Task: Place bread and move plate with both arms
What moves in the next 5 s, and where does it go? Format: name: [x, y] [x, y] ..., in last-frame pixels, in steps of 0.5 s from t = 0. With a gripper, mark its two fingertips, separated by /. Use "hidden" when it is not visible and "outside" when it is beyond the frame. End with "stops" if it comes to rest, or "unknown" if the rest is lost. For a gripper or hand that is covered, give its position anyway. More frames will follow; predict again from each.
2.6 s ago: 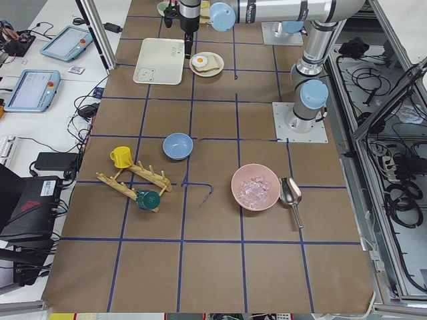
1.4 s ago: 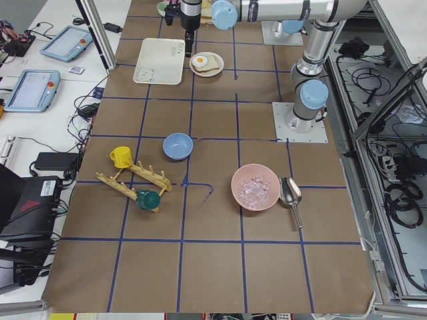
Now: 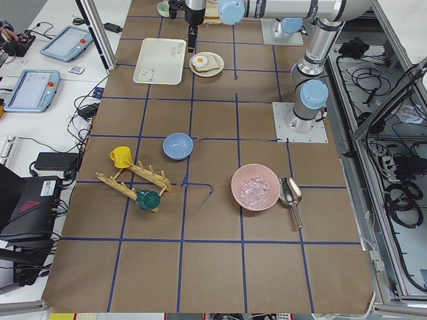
robot's right gripper: outside outside outside outside outside outside [200, 3]/outside [199, 10]/[204, 1] [200, 15]/[204, 8] [200, 18]/[205, 10] [202, 18]/[205, 13]

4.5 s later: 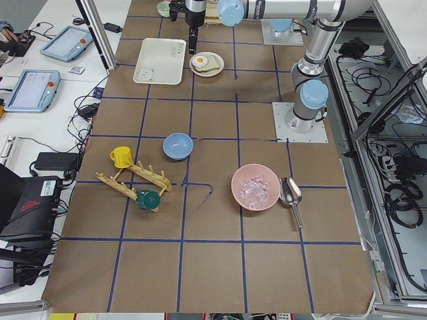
plain bread slice: [212, 13] [212, 13] [212, 13] [212, 12] [213, 11] [213, 10] [213, 9] [213, 14] [212, 29] [212, 43] [211, 49]
robot's right gripper: [200, 18]/[205, 10] [202, 18]/[205, 13] [203, 18]/[205, 14] [204, 16]/[204, 16] [204, 12]/[204, 11] [204, 3]/[204, 3] [202, 0]/outside [202, 12]/[203, 11] [204, 29]/[205, 28] [205, 40]/[205, 40] [203, 45]/[203, 45]

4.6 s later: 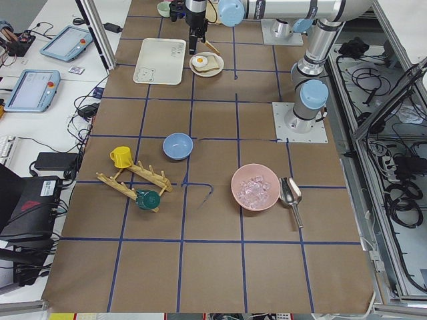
plain bread slice: [211, 47] [211, 50] [211, 52] [210, 55] [209, 57] [208, 60] stops
robot's left gripper: [192, 55]/[193, 41] [192, 55]/[193, 41] [192, 55]/[193, 41] [192, 55]/[193, 41] [192, 55]/[193, 41] [192, 55]/[193, 41] [194, 57]/[195, 44] [204, 63]/[203, 49] [215, 76]/[213, 63] [212, 84]/[209, 71] [212, 85]/[210, 74]
robot's right gripper: [204, 42]/[205, 42] [202, 46]/[203, 46] [202, 49]/[203, 49] [202, 52]/[202, 52] [199, 56]/[202, 53] [195, 44]/[199, 36] [195, 19]/[197, 10] [201, 3]/outside outside stops

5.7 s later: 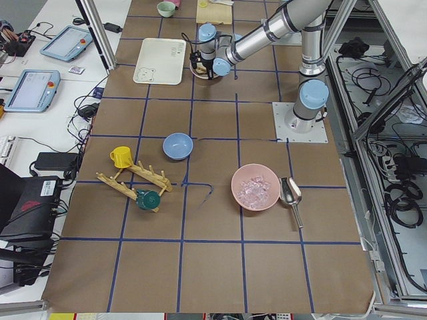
plain bread slice: [206, 64] [204, 62] [202, 58] [199, 54] [186, 52] [168, 50] [158, 52] [159, 54] [159, 57] stops
round cream plate: [206, 67] [204, 64] [201, 61] [199, 57] [185, 55] [167, 53] [158, 55] [158, 57] [159, 60] stops
bread slice with fried egg: [206, 66] [203, 64] [201, 60] [198, 56] [184, 54] [167, 52] [157, 54] [157, 57] [158, 59] stops
robot's left gripper: [211, 80]/[210, 79] [208, 77]/[208, 76] [206, 73]/[206, 72] [205, 68]/[204, 67] [191, 64]/[191, 63] [173, 62]/[173, 62] [162, 67]/[162, 67] [163, 70]/[163, 69] [164, 72]/[163, 70] [165, 71]/[161, 59] [173, 56]/[170, 40]

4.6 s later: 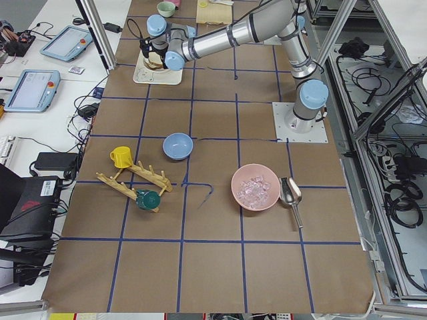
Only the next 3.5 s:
robot's left gripper: [166, 68]/[162, 53] [177, 51]/[175, 35] [188, 42]/[188, 27] [200, 44]/[200, 30] [201, 47]/[201, 33] stops

